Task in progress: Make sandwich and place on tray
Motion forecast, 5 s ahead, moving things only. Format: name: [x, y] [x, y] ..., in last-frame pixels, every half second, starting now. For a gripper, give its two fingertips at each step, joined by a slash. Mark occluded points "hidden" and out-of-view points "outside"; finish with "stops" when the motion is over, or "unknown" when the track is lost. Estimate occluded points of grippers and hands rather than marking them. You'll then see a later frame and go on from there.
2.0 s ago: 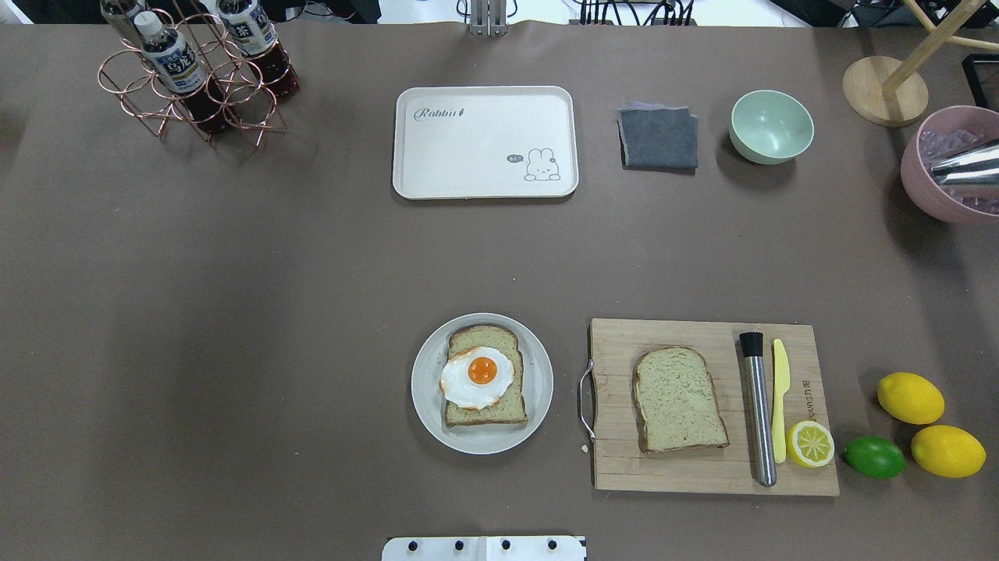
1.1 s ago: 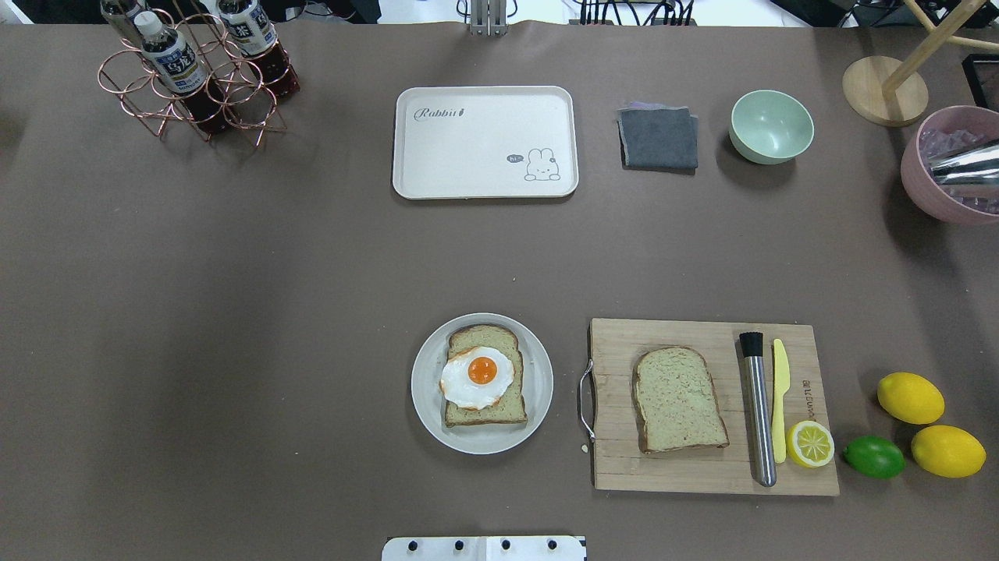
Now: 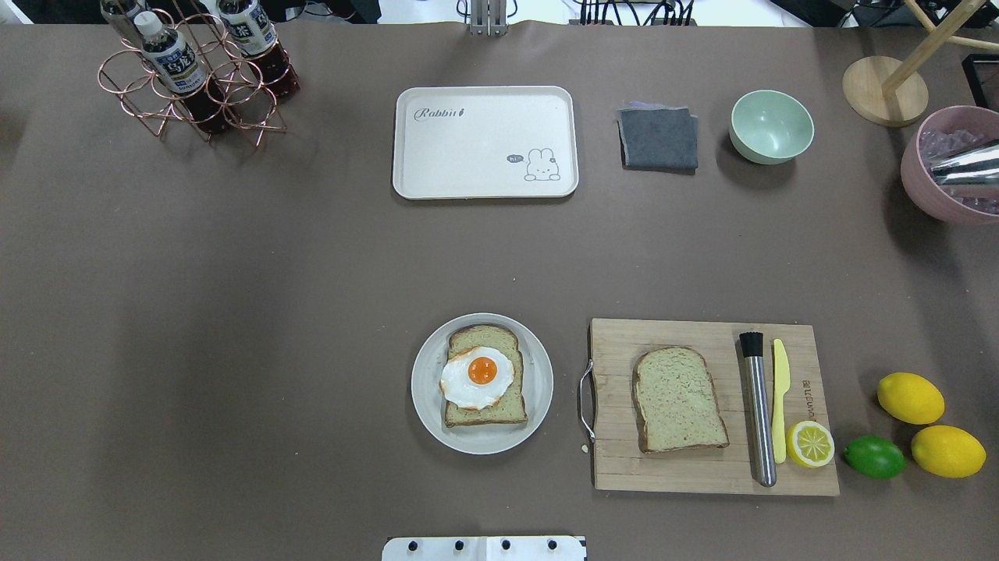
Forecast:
robot's left gripper: outside outside outside outside outside outside outside outside outside/[15, 113] [72, 149]/[128, 141] [98, 158]/[154, 148]
robot's right gripper: outside outside outside outside outside outside outside outside [963, 143]/outside [862, 169]/[909, 175] [786, 237]/[831, 238]

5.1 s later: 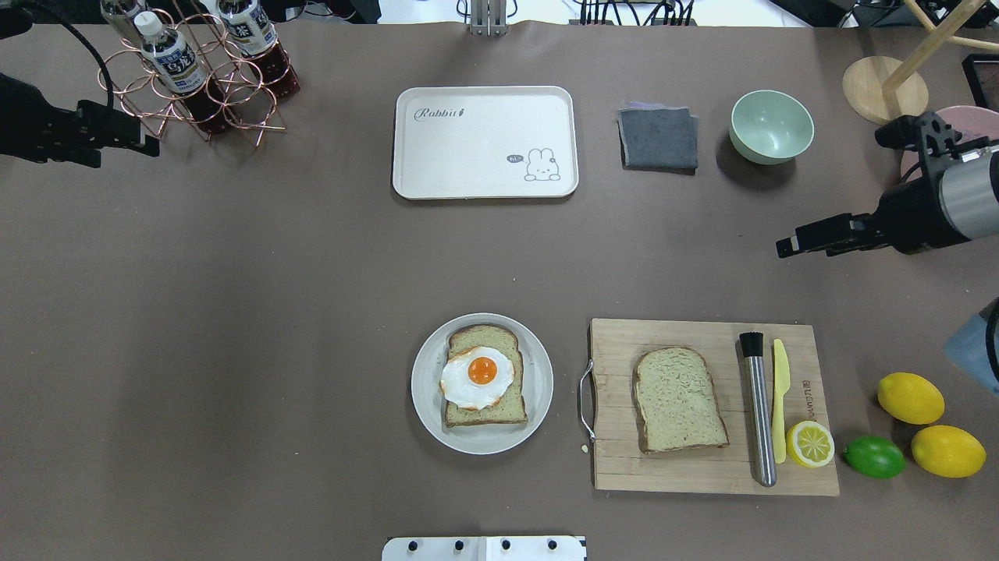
plain bread slice: [679, 399] [679, 399] [679, 399] [679, 399] [679, 399] [679, 399] [676, 400] [658, 403] [624, 394] [558, 377] [514, 370]
robot's right gripper: [778, 251]/[823, 250] [714, 315]/[760, 311] [676, 362]/[720, 356] [687, 379]/[725, 373] [685, 390]/[716, 384] [687, 396]/[717, 390] [691, 398]/[706, 394] [684, 396]/[689, 396] [661, 392]/[665, 392] [588, 372]/[590, 373] [535, 367]/[537, 367]

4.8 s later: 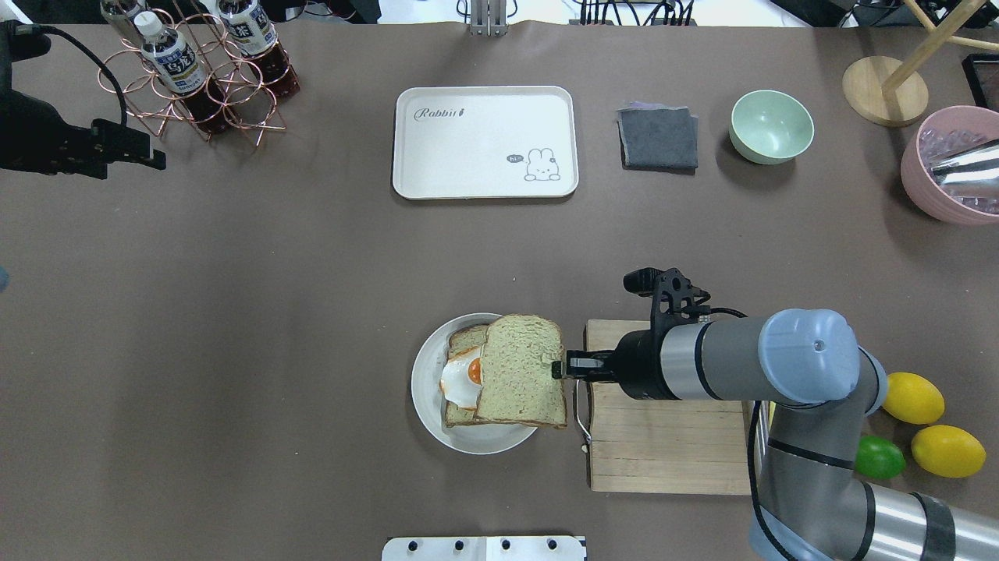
plain bread slice: [521, 371] [504, 368] [487, 365] stops
robot's left gripper: [107, 171]/[162, 163] [109, 173]/[162, 165] [109, 173]/[163, 165] [110, 174]/[164, 166] [140, 185]/[193, 173] [227, 216]/[277, 200] [312, 268]/[358, 251] [373, 331]/[409, 322] [397, 365]/[425, 359] [401, 374]/[424, 369] [409, 386]/[429, 383]
robot's right gripper: [554, 369]/[557, 369] [523, 366]/[526, 366] [517, 363]/[520, 364] [504, 366]/[523, 368] [496, 341]/[549, 349] [528, 295]/[582, 307] [562, 260]/[616, 274] [577, 250]/[631, 263] [582, 249]/[635, 262] [582, 254]/[635, 266] [589, 258]/[642, 271]

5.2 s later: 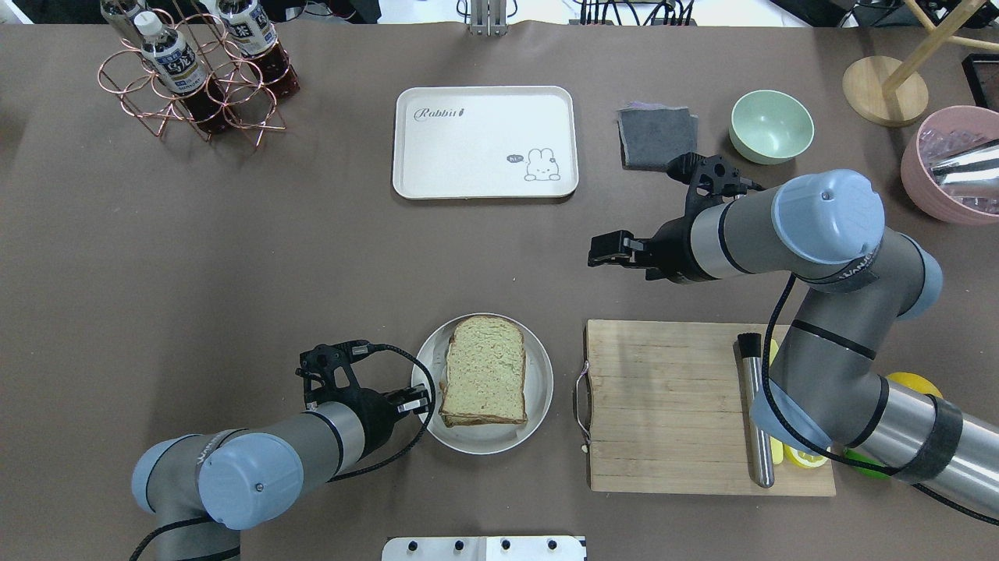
plain bread slice: [484, 369] [486, 343] [489, 316] [493, 261] [499, 180] [495, 121] [482, 108] [481, 113] [484, 119] stops
round white plate: [482, 383] [484, 358] [486, 333] [491, 278] [499, 196] [497, 136] [484, 122] [482, 126] [483, 133] stops
bread slice with fried egg: [484, 376] [486, 351] [489, 326] [494, 273] [500, 193] [497, 135] [485, 122] [484, 125] stops
robot's left gripper: [414, 390]/[427, 388] [423, 387]/[424, 387] [422, 360]/[424, 359] [418, 283]/[420, 283] [434, 212]/[435, 211] [440, 163]/[442, 161] [431, 153]/[432, 152] [432, 157]/[433, 155] [429, 164]/[440, 152] [421, 147]/[441, 127] [378, 141]/[418, 108]
robot's right gripper: [591, 260]/[644, 272] [592, 260]/[645, 273] [592, 261]/[645, 274] [606, 260]/[659, 272] [637, 250]/[689, 259] [644, 243]/[696, 252] [642, 242]/[695, 251] [645, 237]/[697, 245] [646, 233]/[698, 240] [648, 224]/[700, 232] [656, 209]/[709, 220]

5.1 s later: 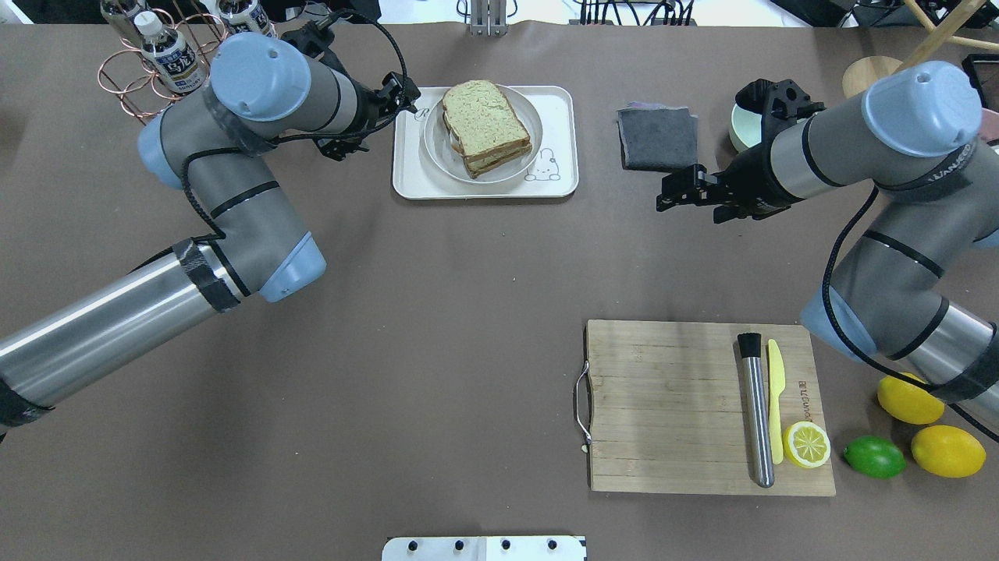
robot's left gripper: [367, 144]/[410, 109] [279, 139]/[335, 111] [122, 80]/[197, 73] outside outside outside outside outside outside stops
robot's right gripper: [660, 206]/[713, 216] [726, 176]/[784, 180] [864, 145]/[931, 131] outside outside outside outside stops

